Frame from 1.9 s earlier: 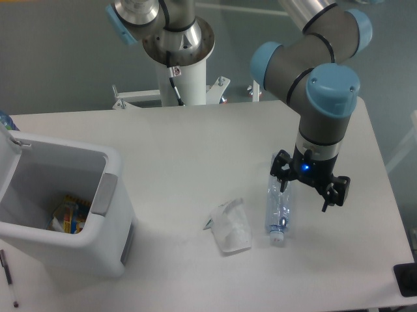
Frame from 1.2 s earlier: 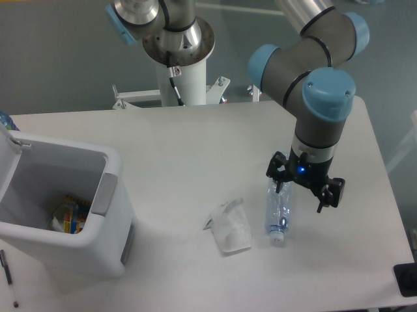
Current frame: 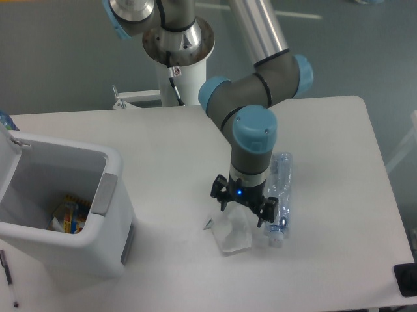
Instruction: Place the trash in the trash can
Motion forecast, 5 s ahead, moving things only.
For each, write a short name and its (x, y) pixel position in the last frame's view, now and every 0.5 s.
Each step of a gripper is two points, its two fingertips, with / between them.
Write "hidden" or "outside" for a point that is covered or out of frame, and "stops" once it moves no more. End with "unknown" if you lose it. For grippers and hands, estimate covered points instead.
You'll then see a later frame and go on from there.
crumpled white plastic wrapper: (231, 226) (231, 226) (234, 230) (237, 233) (234, 243) (222, 250) (169, 229) (103, 202) (96, 207) (89, 212) (84, 215)
gripper: (260, 221)/(226, 207) (247, 230)/(215, 215) (237, 229)/(225, 224) (234, 229)/(234, 229) (229, 236)/(229, 236) (213, 232)/(213, 232) (160, 211)/(160, 211) (89, 175)/(89, 175) (53, 168)/(50, 166) (82, 182)/(31, 155) (101, 202)/(50, 178)

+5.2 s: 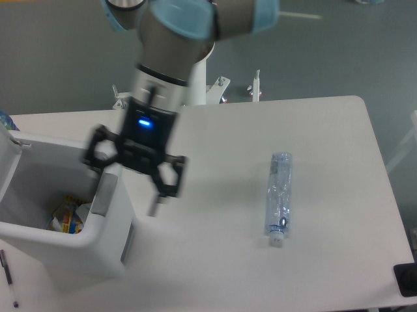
clear plastic bottle: (279, 198) (279, 198) (279, 198) (279, 198) (279, 198) (279, 198) (279, 198) (279, 198) (279, 198) (277, 202) (273, 211)
gripper: (145, 214)/(93, 195) (253, 233)/(207, 226) (283, 240)/(241, 235) (298, 241)/(257, 233) (303, 235)/(265, 224) (303, 232)/(267, 218) (304, 220)/(270, 207) (295, 220)/(261, 209) (290, 220)/(264, 214) (288, 223)/(270, 219) (282, 232)/(266, 229)

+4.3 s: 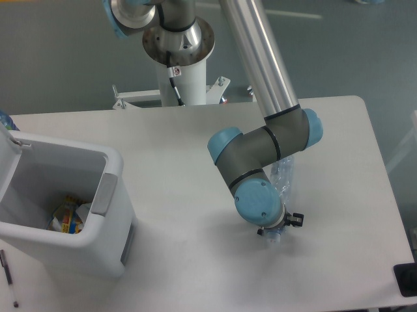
clear plastic bottle: (279, 198) (275, 207) (270, 216) (260, 226) (225, 226) (165, 209) (90, 187) (59, 186) (42, 191) (44, 218) (47, 220)
gripper: (288, 220)/(267, 216) (286, 227)/(270, 224) (283, 235)/(267, 232) (268, 241)/(249, 237) (238, 244)/(215, 235) (185, 215)/(161, 200) (90, 192)/(68, 174) (50, 179)/(29, 159) (33, 193)/(4, 162) (53, 198)/(12, 156) (219, 209)/(170, 182)

